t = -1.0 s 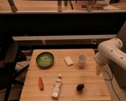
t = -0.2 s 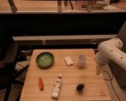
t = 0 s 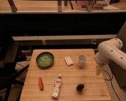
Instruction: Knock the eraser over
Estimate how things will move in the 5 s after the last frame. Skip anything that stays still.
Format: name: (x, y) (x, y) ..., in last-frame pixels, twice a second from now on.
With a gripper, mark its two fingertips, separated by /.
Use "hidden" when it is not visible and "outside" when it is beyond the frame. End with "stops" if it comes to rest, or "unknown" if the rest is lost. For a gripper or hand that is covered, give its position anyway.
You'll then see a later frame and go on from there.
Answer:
robot's right gripper: (97, 72)/(93, 58) (97, 73)/(93, 58) (97, 73)/(93, 58) (95, 76)/(91, 61) (95, 77)/(90, 62) (94, 78)/(90, 63) (93, 79)/(89, 64) (92, 79)/(88, 66) (90, 75)/(89, 71) (89, 78)/(88, 77) (85, 81)/(84, 80)

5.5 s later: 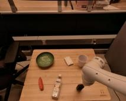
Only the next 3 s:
dark rectangular eraser: (80, 87) (80, 87) (80, 87) (79, 88) (78, 90) (74, 91) (72, 91)
robot's right gripper: (84, 83)/(83, 82) (82, 83)/(82, 82) (81, 83)/(80, 82) (79, 83)/(79, 82) (79, 83)/(78, 82) (79, 84)/(79, 83) (79, 85)/(79, 84)

